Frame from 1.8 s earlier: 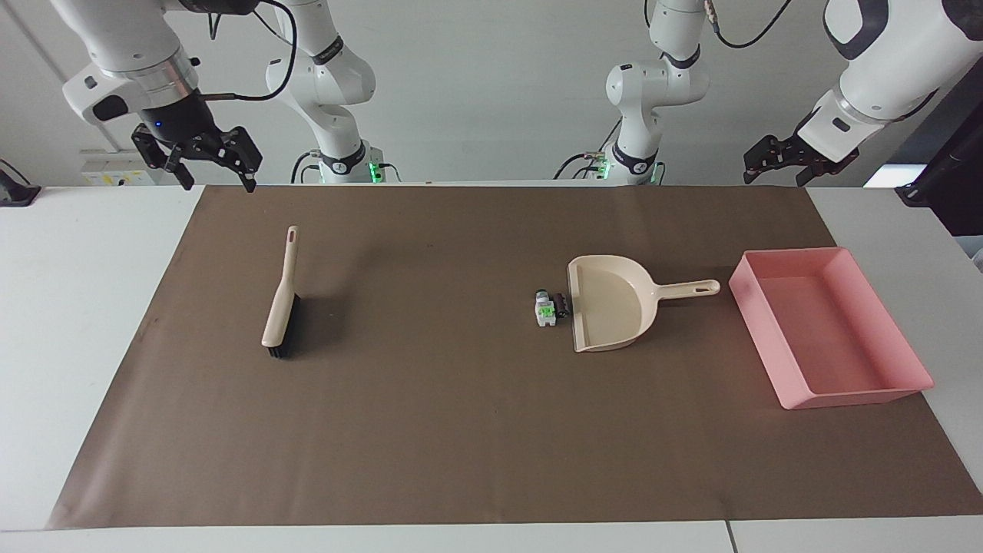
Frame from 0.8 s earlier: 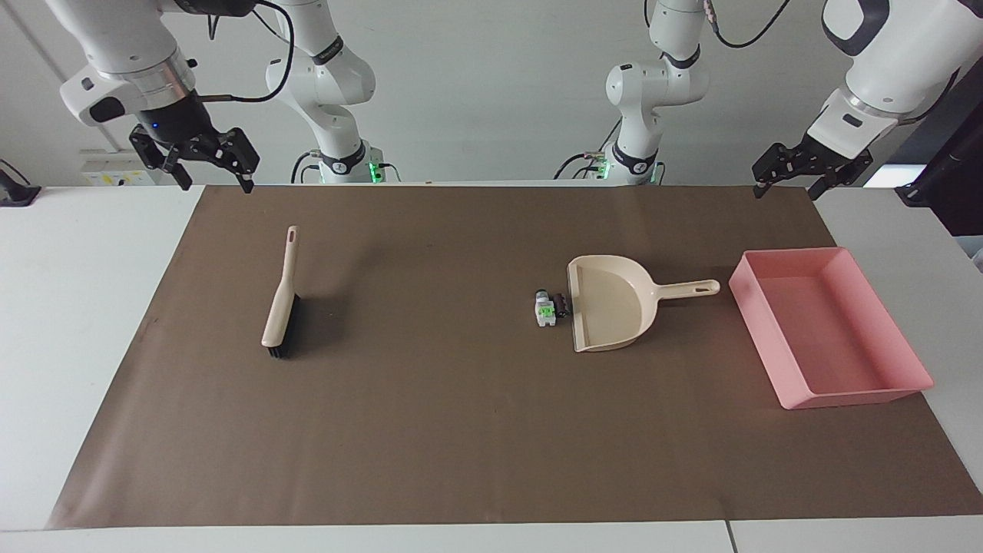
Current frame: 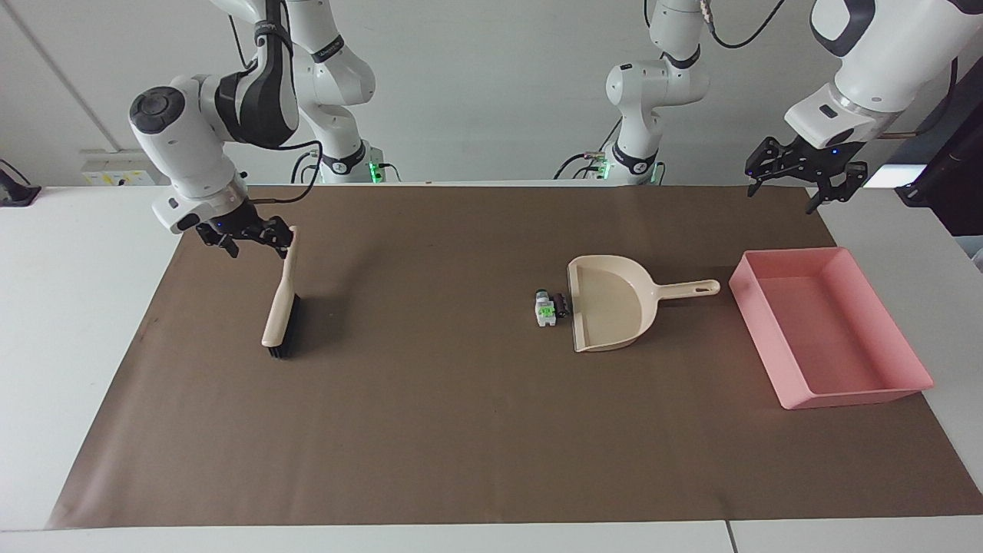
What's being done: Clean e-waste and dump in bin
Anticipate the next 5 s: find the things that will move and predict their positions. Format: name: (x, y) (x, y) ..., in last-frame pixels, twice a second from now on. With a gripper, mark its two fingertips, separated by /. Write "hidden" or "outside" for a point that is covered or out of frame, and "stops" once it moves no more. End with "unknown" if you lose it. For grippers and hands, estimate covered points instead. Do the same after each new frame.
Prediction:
beige hand brush: (283, 301) (283, 301) (283, 301) (283, 301) (285, 303) (322, 301) (388, 295) (457, 289) (502, 283) (541, 273) (580, 265)
white and green electronic switch: (544, 309) (544, 309) (544, 309) (544, 309) (544, 309) (544, 309) (544, 309) (544, 309) (545, 309) (565, 299) (599, 290)
small black electronic part: (561, 306) (561, 306) (561, 306) (561, 306) (561, 306) (561, 306) (561, 306) (561, 306) (561, 306) (582, 299) (616, 292)
robot's left gripper: (756, 192)/(811, 207) (735, 211)/(776, 244) (714, 230)/(736, 267) (680, 259)/(694, 293) (670, 272)/(683, 303) (666, 281)/(678, 312) (668, 291)/(674, 305) (679, 287)/(684, 299) (689, 283)/(694, 295) (671, 280)/(676, 292) (668, 284)/(673, 295)
robot's right gripper: (237, 255)/(282, 256) (263, 266)/(304, 267) (269, 264)/(308, 263) (284, 267)/(297, 266) (284, 269)/(295, 268) (321, 266)/(332, 266) (383, 255)/(394, 255) (451, 251)/(462, 252) (499, 252)/(509, 253) (522, 243)/(531, 242) (573, 233)/(583, 230)

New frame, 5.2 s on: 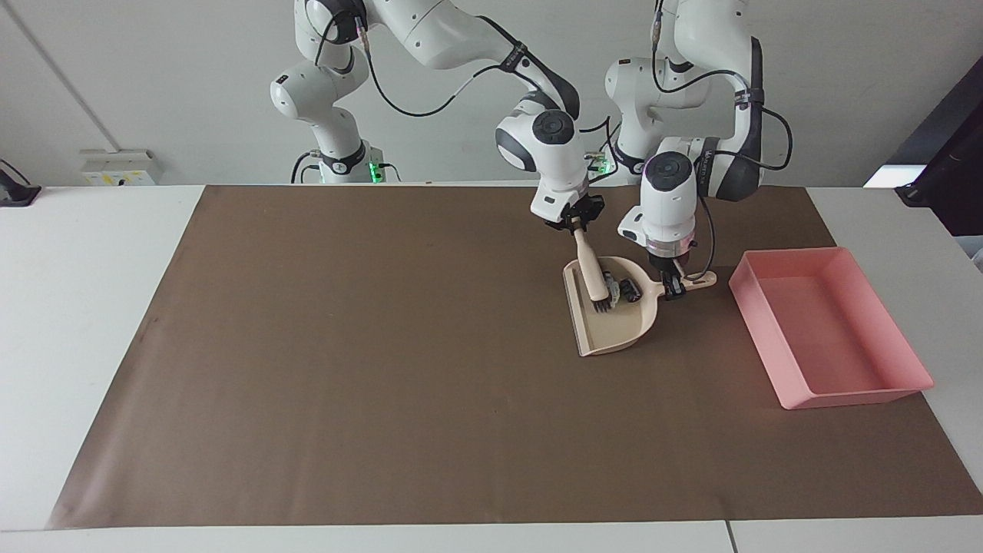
beige hand brush: (591, 263) (552, 248) (413, 284) (288, 307) (264, 309) stops
beige dustpan: (619, 303) (615, 300) (638, 301) (749, 290) (834, 279) (870, 297) (884, 293) (888, 277) (780, 284) (678, 293) (645, 302)
white and green electronic switch: (611, 289) (603, 287) (627, 286) (731, 273) (820, 263) (844, 280) (775, 317) (773, 320) hidden (773, 320) (773, 320)
small black electronic part: (628, 290) (624, 289) (648, 287) (754, 273) (843, 263) (866, 282) (797, 320) (834, 323) (845, 324) stops
robot's left gripper: (667, 288)/(672, 299) (661, 289)/(666, 301) (684, 287)/(690, 299) (802, 264)/(813, 276) (899, 254)/(910, 266) (938, 260)/(950, 273) (957, 248)/(970, 261) (973, 224)/outside (842, 254)/(851, 268) (725, 275)/(730, 289) (695, 292)/(698, 305)
robot's right gripper: (575, 233)/(585, 230) (548, 214)/(559, 211) (415, 239)/(427, 240) (285, 267)/(297, 266) (266, 271)/(277, 271) (266, 270)/(277, 270) (267, 270)/(279, 269) (254, 272)/(294, 268) (232, 262)/(285, 259) (196, 203)/(253, 208) (167, 183)/(222, 192)

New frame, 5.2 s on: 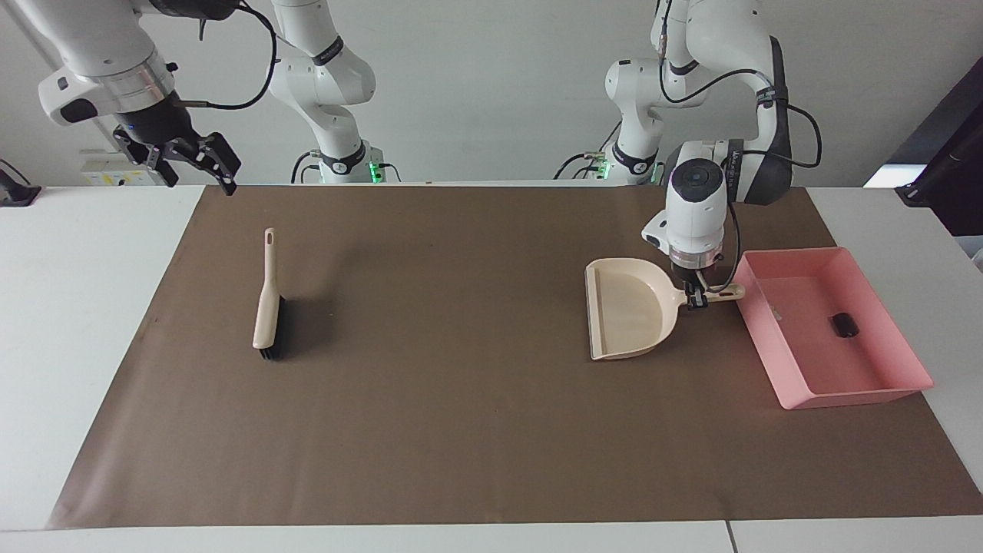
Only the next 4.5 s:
robot's left gripper: (692, 296)/(696, 309) (685, 302)/(688, 315) (682, 298)/(687, 318) (691, 275)/(713, 308) (695, 280)/(737, 301) (727, 258)/(778, 270) (743, 224)/(796, 231) (754, 204)/(808, 206) stops
robot's right gripper: (174, 183)/(228, 191) (182, 183)/(237, 190) (189, 183)/(243, 190) (195, 187)/(251, 192) stops

